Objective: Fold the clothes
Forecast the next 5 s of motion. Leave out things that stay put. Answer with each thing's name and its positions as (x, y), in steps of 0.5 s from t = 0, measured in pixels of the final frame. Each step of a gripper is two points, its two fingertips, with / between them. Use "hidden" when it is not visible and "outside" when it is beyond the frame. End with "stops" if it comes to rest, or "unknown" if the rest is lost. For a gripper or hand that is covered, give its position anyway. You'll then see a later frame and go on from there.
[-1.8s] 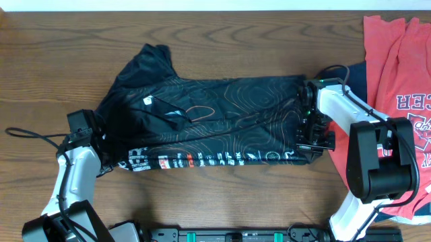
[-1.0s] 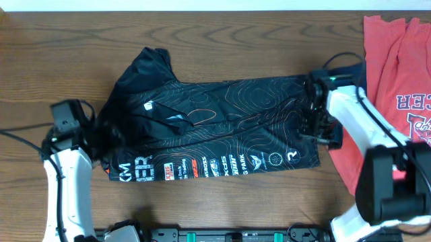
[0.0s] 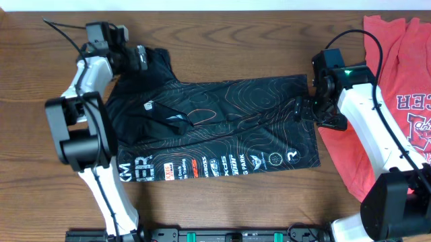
black printed jersey: (201, 126) (201, 126) (201, 127) (202, 127) (202, 128) (202, 128) (205, 132) (211, 140) (218, 148) stops
robot's left gripper: (122, 65)/(148, 60) (142, 66)/(145, 66) (146, 68)/(147, 68) (149, 79)/(150, 79) (149, 81)/(150, 81) (150, 83)/(150, 83) (144, 80)/(144, 80) (135, 124)/(136, 124) (132, 148)/(133, 148) (126, 155)/(139, 151) (124, 150)/(142, 144)
robot's right gripper: (298, 119)/(328, 125) (297, 114)/(325, 120) (297, 76)/(322, 80) (290, 72)/(308, 77) (296, 72)/(308, 75) (303, 76)/(303, 76) (321, 77)/(321, 77) (333, 109)/(333, 109) (341, 121)/(341, 121) (338, 133)/(353, 135) (325, 129)/(346, 132)

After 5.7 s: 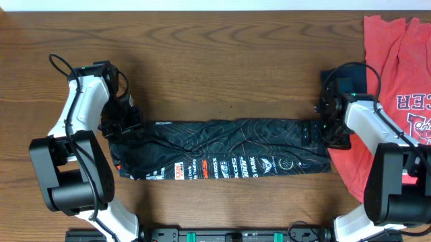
robot's right gripper: (304, 144)/(331, 147) (303, 143)/(325, 145) (306, 143)/(310, 144) (301, 144)/(317, 148) (320, 122)/(345, 129) (329, 139)/(335, 141) (332, 148)/(337, 150) (362, 148)/(370, 154) (329, 141)/(344, 150) (318, 144)/(333, 152) (314, 143)/(329, 150)

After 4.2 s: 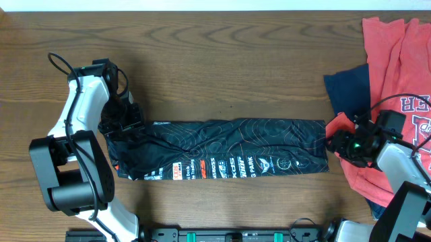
black printed jersey: (215, 149) (215, 149) (215, 149) (215, 149) (215, 149) (215, 149) (221, 147) (215, 145) (206, 146) stops
robot's left gripper: (128, 140)/(145, 134) (128, 140)/(145, 134) (128, 140)/(145, 134) (128, 140)/(145, 134) (128, 140)/(145, 134) (128, 140)/(145, 134) (128, 140)/(145, 134) (119, 124)/(141, 117) (119, 125)/(141, 117) stops
robot's right gripper: (325, 142)/(340, 151) (319, 144)/(334, 152) (310, 144)/(325, 151) (312, 145)/(329, 150) (312, 143)/(326, 148) (312, 147)/(313, 148) (321, 142)/(321, 142) (298, 116)/(298, 116) (249, 130)/(249, 130) (222, 139)/(236, 134) (250, 123)/(264, 121)

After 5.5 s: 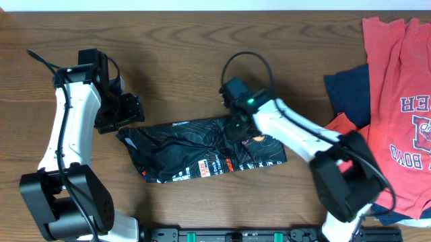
black printed jersey: (204, 147) (204, 147) (205, 147) (208, 147) (213, 148) (187, 149) (180, 152) (191, 155) stops
robot's left gripper: (119, 129)/(143, 121) (119, 132)/(143, 124) (120, 150)/(151, 138) (133, 161)/(158, 150) (149, 161)/(150, 160) (107, 140)/(108, 139) (178, 127)/(178, 127) (198, 140)/(199, 140) (188, 145)/(207, 142) (145, 120)/(165, 113) (150, 132)/(169, 125)
robot's right gripper: (230, 137)/(243, 133) (207, 136)/(220, 131) (244, 121)/(260, 117) (260, 117)/(276, 115) (266, 118)/(283, 116) (292, 109)/(309, 110) (292, 109)/(310, 110) (292, 110)/(310, 111) (277, 109)/(294, 108) (233, 131)/(246, 123) (198, 130)/(215, 117)

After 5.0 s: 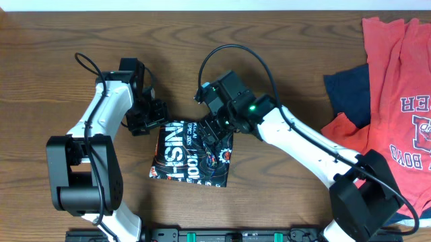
black printed jersey: (192, 153) (199, 153) (205, 153) (205, 153) (203, 152) (133, 117) (102, 110) (90, 118) (79, 125) (75, 125) (68, 119)
robot's left gripper: (150, 132)/(169, 125) (150, 132)/(169, 125) (155, 124)/(177, 116) (167, 118)/(192, 113) (185, 121)/(186, 121) (100, 103)/(101, 103) (45, 150)/(46, 144) (30, 161)/(34, 129) (72, 118)/(94, 94) (98, 128)/(123, 111) (87, 109)/(111, 92)
robot's right gripper: (198, 130)/(214, 117) (244, 142)/(244, 142) (255, 132)/(263, 131) (244, 133)/(258, 131) (251, 131)/(265, 129) (258, 131)/(270, 130) (258, 131)/(270, 130) (257, 129)/(269, 128) (256, 128)/(269, 127) (257, 131)/(270, 130) (259, 132)/(272, 131)

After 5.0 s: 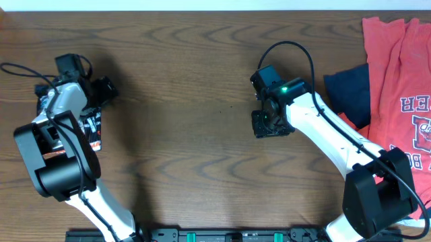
black printed jersey: (68, 120) (68, 116) (73, 112) stops
robot's left gripper: (88, 110)/(112, 93) (99, 100)/(122, 86) (141, 102)/(169, 96) (131, 134)/(163, 128) (110, 134)/(148, 131) (102, 145)/(142, 142) stops
robot's right gripper: (259, 132)/(272, 131) (259, 116)/(281, 118) (278, 101)/(307, 109) (297, 120)/(327, 132) (321, 107)/(358, 115) (333, 130)/(372, 140) (331, 145)/(370, 155) (329, 136)/(368, 141) (320, 134)/(358, 134) stops

